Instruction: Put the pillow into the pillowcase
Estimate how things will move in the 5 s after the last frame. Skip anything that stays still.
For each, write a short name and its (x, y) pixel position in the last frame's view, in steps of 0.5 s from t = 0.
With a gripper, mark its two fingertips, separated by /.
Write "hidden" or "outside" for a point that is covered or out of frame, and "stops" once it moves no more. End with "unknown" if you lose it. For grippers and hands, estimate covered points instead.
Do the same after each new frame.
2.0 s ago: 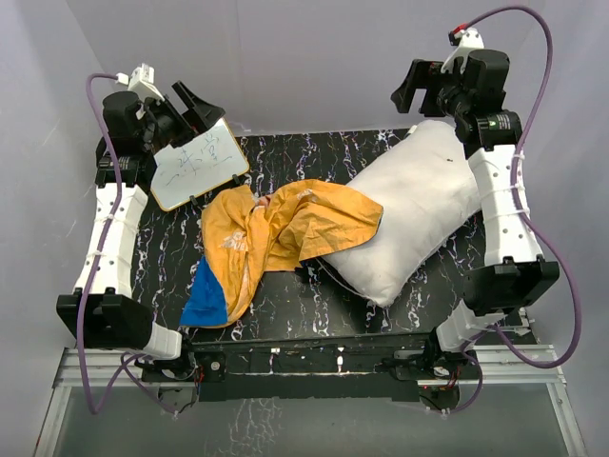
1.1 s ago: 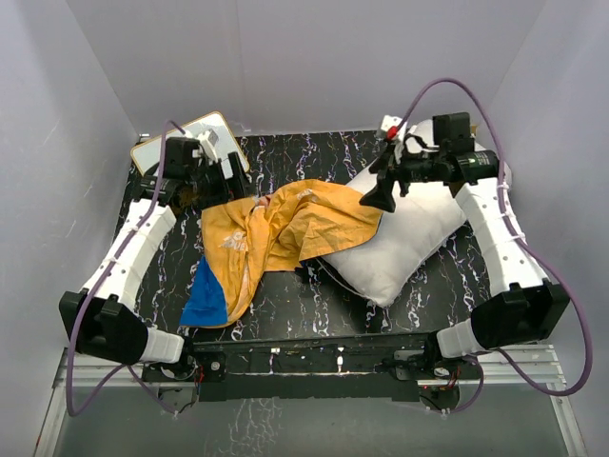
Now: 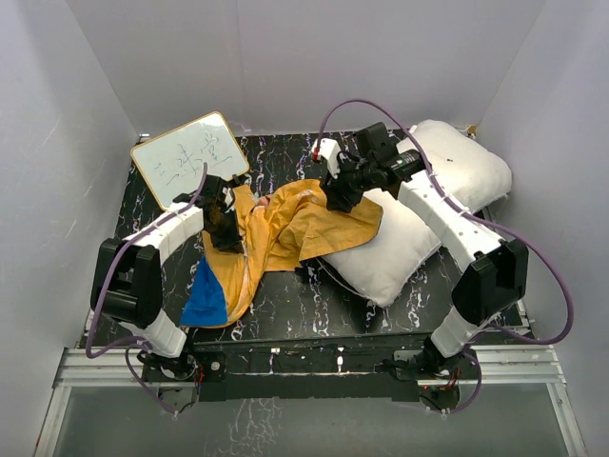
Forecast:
orange and blue pillowcase: (271, 239) (262, 232) (257, 232) (259, 236) (261, 238) (267, 215) (276, 181) (284, 162) (266, 126) (262, 149) (261, 189)
robot's left gripper: (241, 253)/(244, 252) (206, 201)/(208, 201) (156, 189)/(158, 189) (180, 240)/(210, 234) (210, 231)/(233, 223) (228, 211)/(229, 211) (212, 146)/(213, 146) (218, 147)/(219, 147) (175, 110)/(177, 110) (175, 105)/(176, 105) (174, 159)/(195, 137)
robot's right gripper: (328, 207)/(333, 194) (321, 137)/(323, 135) (305, 111)/(319, 87) (312, 191)/(328, 167) (319, 196)/(332, 176) (326, 179)/(327, 177) (350, 71)/(352, 69) (351, 52)/(353, 50) (355, 13)/(357, 10) (356, 3)/(358, 0) (321, 130)/(343, 109)

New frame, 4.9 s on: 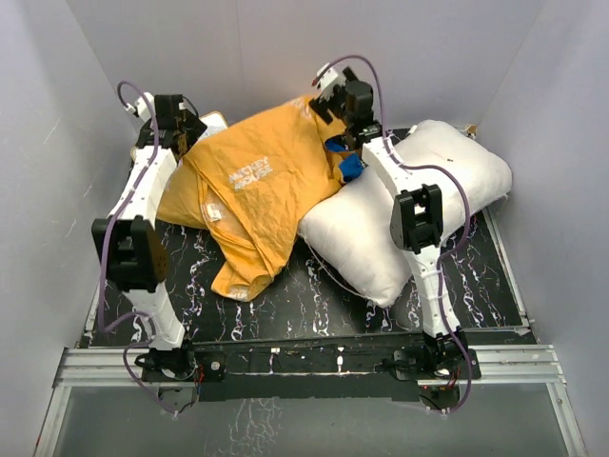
white pillow: (403, 208) (403, 208) (403, 208) (403, 208) (403, 208) (403, 208) (405, 210) (377, 214) (364, 225) (328, 244) (304, 265)
orange and blue pillowcase: (259, 188) (266, 192) (268, 192) (273, 190) (289, 185) (293, 185) (293, 185) (291, 185) stops
robot's left gripper: (179, 150)/(197, 129) (172, 191)/(193, 172) (215, 221)/(227, 200) (220, 221)/(231, 200) (221, 220)/(233, 200) (229, 230)/(243, 211) (239, 241)/(256, 226) (269, 232)/(276, 227) (263, 232)/(283, 222) (192, 202)/(218, 184) (152, 184)/(181, 163)
robot's right gripper: (324, 103)/(347, 82) (343, 114)/(368, 89) (348, 173)/(365, 162) (379, 134)/(381, 133) (430, 134)/(448, 128) (384, 157)/(401, 120) (364, 242)/(371, 219) (360, 194)/(362, 190) (353, 195)/(354, 192) (318, 203)/(318, 199) (267, 219)/(272, 187)

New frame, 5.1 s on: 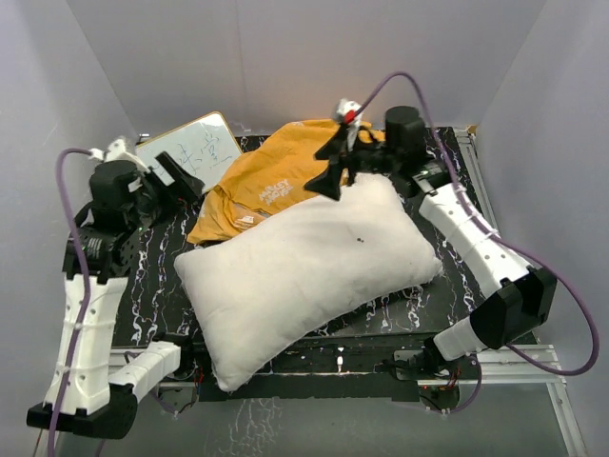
white pillow: (303, 271) (303, 271) (303, 269) (234, 200) (162, 251) (175, 261) (181, 261) (181, 261) (181, 261) (179, 264) (177, 268)
orange and blue pillowcase: (291, 189) (291, 189) (291, 189) (291, 189) (297, 185) (297, 185) (297, 185) (297, 185) (328, 179) (363, 187) (394, 198)
robot's left gripper: (175, 200)/(204, 181) (247, 214)/(279, 219) (267, 241)/(268, 241) (204, 168)/(207, 168) (154, 211)/(157, 211) (141, 229)/(164, 224) (196, 193)/(229, 183) (237, 191)/(266, 182) (243, 195)/(271, 185) (252, 195)/(280, 188) (268, 193)/(292, 190)
robot's right gripper: (301, 187)/(312, 157) (371, 210)/(391, 191) (372, 224)/(374, 223) (320, 201)/(321, 199) (258, 237)/(259, 236) (254, 251)/(258, 236) (322, 179)/(343, 164) (342, 180)/(369, 185) (383, 175)/(384, 176) (474, 193)/(496, 203) (408, 197)/(427, 181)

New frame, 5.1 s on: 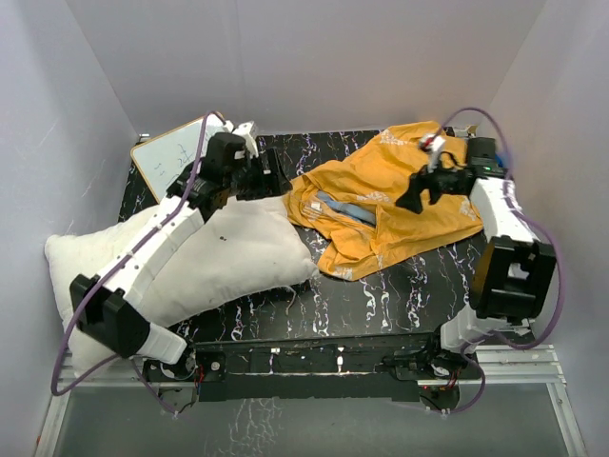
white pillow: (177, 268) (177, 268) (177, 268) (179, 265) (190, 258) (207, 251) (219, 244) (221, 243) (221, 243) (221, 243) (228, 236)
robot's left gripper: (266, 190)/(291, 186) (234, 187)/(267, 184) (238, 195)/(266, 194) (250, 197)/(252, 197) (260, 195)/(262, 195) (282, 192)/(284, 192) (303, 195)/(305, 195) (302, 196)/(304, 196) (302, 198)/(304, 198) (303, 198)/(304, 198) (307, 185)/(309, 185)
robot's right gripper: (394, 203)/(410, 186) (334, 201)/(345, 185) (314, 191)/(326, 181) (316, 182)/(320, 178) (313, 175)/(314, 174) (316, 151)/(317, 150) (315, 156)/(316, 154) (327, 172)/(337, 161) (337, 198)/(347, 188) (336, 182)/(337, 181) (332, 172)/(333, 171)

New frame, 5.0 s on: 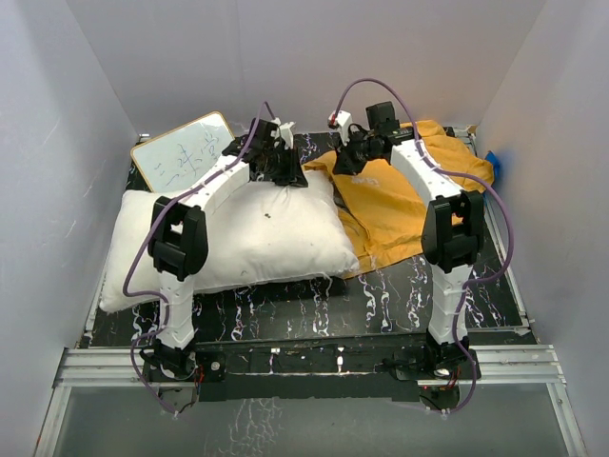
white pillow: (228, 236) (242, 231) (249, 226) (251, 225) (251, 225) (251, 223) (245, 219) (242, 217) (242, 216) (244, 217) (248, 219)
robot's left gripper: (307, 186)/(309, 185) (322, 181)/(324, 181) (317, 167)/(319, 168) (301, 163)/(327, 165) (283, 175)/(309, 184) (332, 224)/(339, 258) (325, 231)/(326, 234) (317, 221)/(319, 223) (318, 221)/(320, 223) (327, 211)/(329, 212) (339, 213)/(341, 214)
robot's right gripper: (333, 172)/(333, 171) (334, 179)/(335, 177) (338, 177)/(338, 176) (355, 177)/(365, 168) (376, 217)/(389, 196) (375, 229)/(387, 220) (373, 231)/(383, 228) (357, 227)/(370, 223) (368, 225)/(370, 225) (355, 213)/(356, 213) (353, 194)/(354, 193)

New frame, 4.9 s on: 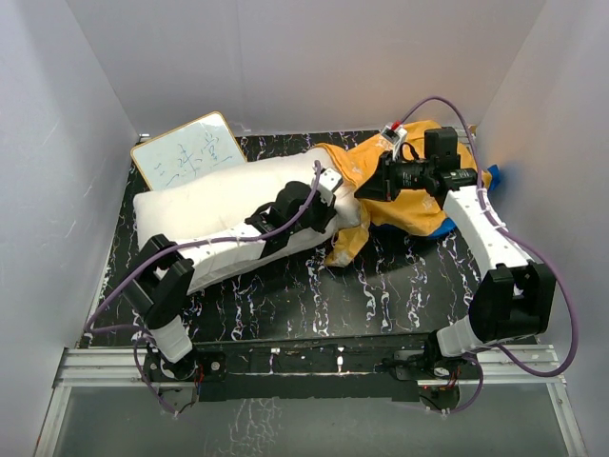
white pillow: (246, 218) (254, 222) (257, 225) (263, 228) (268, 231) (273, 231) stops
orange and blue pillowcase: (402, 186) (413, 186) (418, 190) (422, 198) (426, 204) stops
robot's left gripper: (336, 212)/(338, 213) (355, 194)/(356, 195) (344, 192)/(346, 193) (359, 197)/(361, 198) (347, 227)/(361, 241) (290, 146)/(316, 152) (297, 183)/(311, 186) (312, 188)/(313, 188) (317, 178)/(318, 178) (297, 180)/(316, 183) (303, 186)/(324, 211)
robot's right gripper: (353, 194)/(354, 193) (355, 209)/(356, 209) (368, 210)/(369, 209) (352, 195)/(353, 194) (373, 250)/(376, 243) (364, 162)/(377, 152) (353, 169)/(364, 165) (347, 162)/(348, 161) (317, 161)/(317, 161) (335, 174)/(347, 161) (378, 221)/(394, 191)

